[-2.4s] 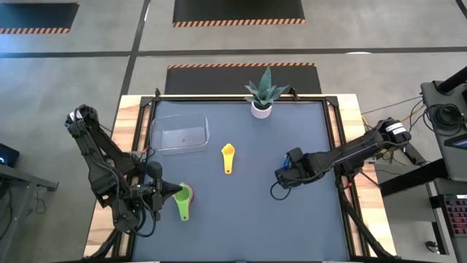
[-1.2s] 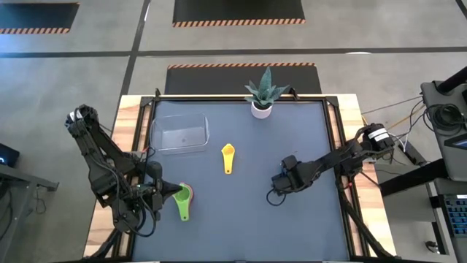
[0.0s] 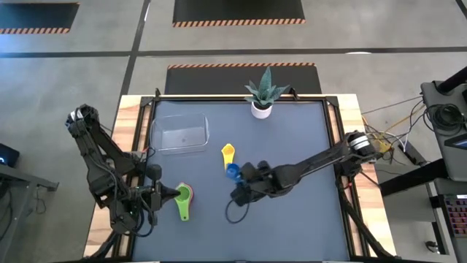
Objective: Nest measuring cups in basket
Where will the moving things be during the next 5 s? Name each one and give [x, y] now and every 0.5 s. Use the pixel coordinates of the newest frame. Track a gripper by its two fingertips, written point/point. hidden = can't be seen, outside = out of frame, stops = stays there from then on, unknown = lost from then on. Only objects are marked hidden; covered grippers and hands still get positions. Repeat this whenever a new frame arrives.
blue measuring cup: [237, 175] [202, 194] [191, 193] [188, 195] [188, 196] [188, 196] [188, 197] [188, 197] [185, 199] stops
robot's left gripper: [181, 193]/[181, 193] [170, 208]/[170, 208] [169, 208]/[169, 208] [169, 208]/[169, 208] [169, 208]/[169, 208] [167, 212]/[167, 212] [168, 216]/[168, 216] [173, 218]/[173, 218] stops
robot's right gripper: [238, 183]/[243, 178] [205, 200]/[209, 193] [193, 199]/[197, 192] [191, 200]/[194, 193] [191, 202]/[195, 192] [195, 201]/[197, 190] [202, 189]/[202, 189] [203, 194]/[203, 194] [197, 207]/[197, 207] [201, 202]/[201, 202] [193, 211]/[193, 211]

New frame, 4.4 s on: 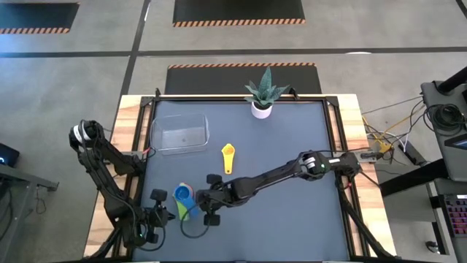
robot's left gripper: [175, 217]/[175, 217] [175, 217]/[175, 217] [176, 216]/[176, 216] [179, 215]/[179, 215] [180, 216]/[180, 216] [178, 215]/[178, 215] [174, 215]/[174, 215] [174, 206]/[174, 206] [172, 198]/[172, 198] stops
robot's right gripper: [201, 202]/[201, 202] [191, 211]/[191, 211] [195, 211]/[195, 211] [190, 212]/[190, 212] [188, 211]/[188, 211] [192, 211]/[192, 211] [205, 193]/[205, 193] [210, 187]/[210, 187] [212, 180]/[212, 180] [213, 174]/[213, 174] [212, 169]/[212, 169]

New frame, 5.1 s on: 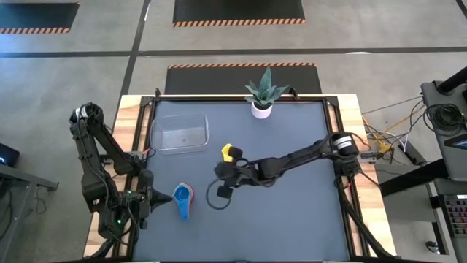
yellow measuring cup: [228, 157] [228, 157] [228, 157] [227, 157] [227, 156] [227, 157] [219, 165] [201, 180] [188, 192] [186, 196] [187, 197]
robot's right gripper: [213, 168]/[213, 168] [222, 165]/[222, 165] [226, 161]/[232, 156] [219, 160]/[230, 153] [222, 162]/[233, 156] [224, 163]/[229, 159] [219, 170]/[224, 166] [203, 186]/[208, 181] [186, 201]/[190, 194] stops

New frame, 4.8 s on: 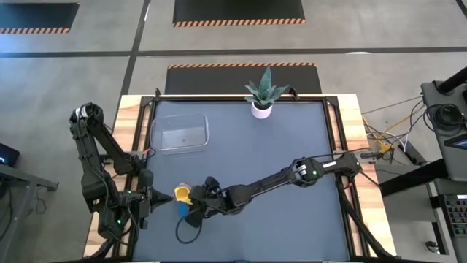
robot's left gripper: [172, 199]/[172, 199] [171, 202]/[171, 202] [168, 211]/[168, 211] [171, 216]/[171, 216] [173, 215]/[173, 215] [176, 214]/[176, 214] stops
robot's right gripper: [186, 204]/[192, 194] [193, 201]/[197, 191] [204, 196]/[204, 194] [199, 205]/[199, 205] [199, 209]/[199, 209] [191, 212]/[191, 212] [195, 211]/[195, 211] [189, 213]/[189, 213] [191, 211]/[191, 211] [188, 212]/[188, 212] [193, 210]/[193, 210]

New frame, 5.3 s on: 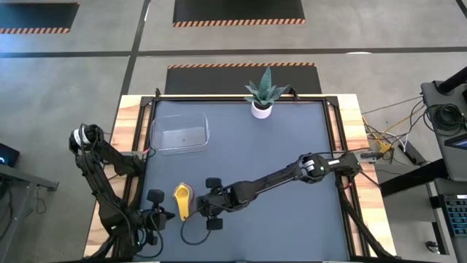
yellow measuring cup: [182, 200] [182, 200] [182, 200] [182, 200] [182, 200] [182, 200] [185, 200] [187, 199] [187, 199] [188, 183] [190, 156]
pink measuring cup: [185, 199] [185, 199] [185, 199] [185, 199] [185, 199] [185, 199] [186, 198] [187, 198] [188, 198] [189, 182] [191, 155]
robot's left gripper: [175, 215]/[175, 215] [171, 212]/[171, 212] [172, 207]/[172, 207] [173, 205]/[173, 205] [176, 201]/[174, 205] [181, 196]/[174, 209] [184, 197]/[179, 206] [184, 198]/[182, 202] [183, 199]/[182, 202] [184, 194]/[183, 197] [187, 164]/[187, 168]
robot's right gripper: [202, 207]/[202, 206] [211, 208]/[211, 208] [221, 203]/[221, 203] [223, 197]/[223, 197] [230, 189]/[230, 189] stops

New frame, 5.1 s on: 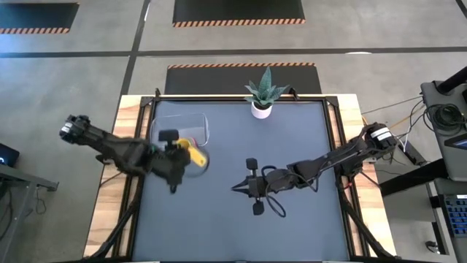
yellow measuring cup: [190, 150] [186, 128] [181, 125] [180, 127] [179, 128] [180, 128] stops
pink measuring cup: [191, 150] hidden hidden hidden hidden hidden hidden hidden hidden hidden [182, 131]
robot's left gripper: [187, 155]/[187, 159] [181, 126]/[183, 130] [177, 128]/[179, 131] [177, 130]/[179, 133] [176, 131]/[178, 134] [176, 132]/[177, 135] [179, 132]/[180, 135] [180, 132]/[182, 136] [181, 131]/[184, 136] [182, 127]/[184, 132] [192, 145]/[191, 149]
robot's right gripper: [231, 189]/[231, 189] [237, 182]/[237, 182] [238, 179]/[238, 179] [238, 179]/[238, 179] [237, 179]/[237, 179] [237, 179]/[237, 179] [238, 179]/[238, 179] [238, 179]/[238, 179] [238, 179]/[238, 179] [238, 179]/[238, 179] [250, 169]/[250, 169]

